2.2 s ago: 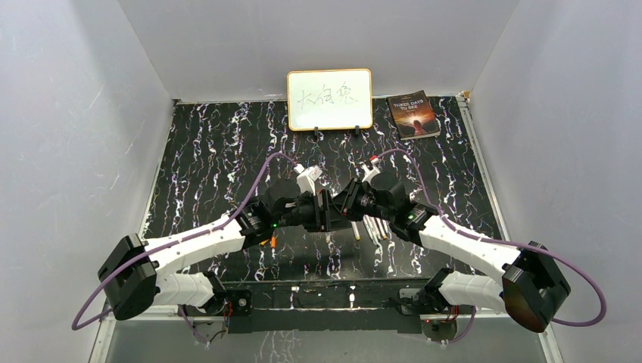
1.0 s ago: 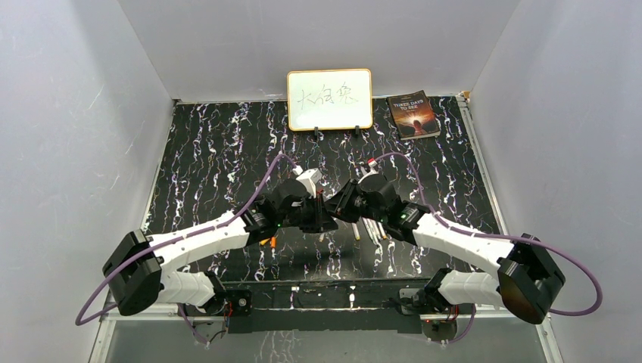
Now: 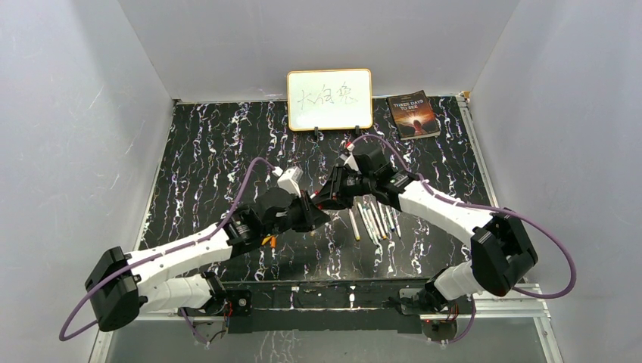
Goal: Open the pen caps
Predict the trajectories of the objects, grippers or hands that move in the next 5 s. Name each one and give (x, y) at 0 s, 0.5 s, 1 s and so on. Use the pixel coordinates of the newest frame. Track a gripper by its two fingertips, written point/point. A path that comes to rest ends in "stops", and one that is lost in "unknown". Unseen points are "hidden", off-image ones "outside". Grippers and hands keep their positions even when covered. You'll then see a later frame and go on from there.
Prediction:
white pen with tan end: (313, 214) (316, 242) (309, 244) (301, 244) (297, 244) (271, 229) (266, 231) (270, 230) (287, 226) (318, 227) (343, 226)
brown pen cap: (319, 194) (341, 166) (352, 175) hidden hidden hidden hidden hidden (281, 247) stops
robot's left gripper: (328, 220)/(329, 220) (328, 253)/(330, 253) (320, 255)/(322, 255) (310, 252)/(312, 253) (304, 249)/(306, 249) (291, 233)/(293, 233) (290, 235)/(292, 235) (294, 233)/(296, 233) (315, 232)/(317, 232) (336, 234)/(338, 234) (346, 225)/(348, 225)
robot's right gripper: (312, 201)/(315, 203) (337, 160)/(340, 162) (348, 173)/(352, 173) (357, 214)/(361, 213) (331, 223)/(334, 223) (284, 238)/(287, 237) (269, 238)/(276, 238) (277, 232)/(291, 232) (348, 173)/(366, 181) (361, 183)/(379, 190) (367, 186)/(386, 193)

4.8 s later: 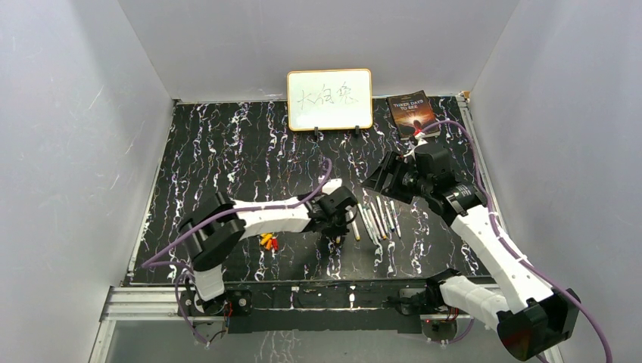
robot's left gripper: (342, 231)/(344, 231) (347, 224)/(349, 224) (345, 224)/(352, 223) (330, 220)/(349, 221) (285, 188)/(315, 191) (287, 194)/(311, 199) (294, 197)/(312, 203) (307, 190)/(325, 197) (315, 186)/(321, 189) stops
robot's right gripper: (363, 183)/(382, 191) (368, 185)/(386, 193) (369, 185)/(387, 192) (368, 186)/(386, 194) (366, 188)/(384, 195) (367, 191)/(384, 199) (366, 193)/(383, 201) stops

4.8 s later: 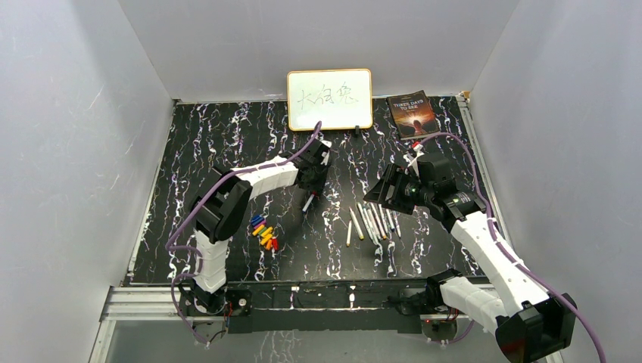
white pen with red cap: (310, 201) (311, 201) (320, 212) (337, 203) (342, 200) (347, 198) (348, 198) (348, 198) (348, 203) (348, 209) (346, 213)
robot's left gripper: (313, 190)/(320, 192) (313, 192)/(317, 192) (324, 201)/(327, 201) (338, 193)/(341, 192) (344, 189)/(346, 188) (348, 186)/(350, 184) (349, 187)/(351, 185) (347, 188)/(350, 186) (339, 198)/(346, 192) (339, 204)/(346, 198) (343, 203)/(348, 199)
robot's right gripper: (365, 197)/(382, 204) (365, 198)/(382, 205) (365, 201)/(380, 207) (362, 200)/(372, 205) (359, 193)/(367, 197) (344, 196)/(351, 201) (340, 196)/(345, 199) (339, 197)/(340, 198) (340, 205)/(341, 205) (336, 211)/(338, 212) (333, 214)/(334, 215)

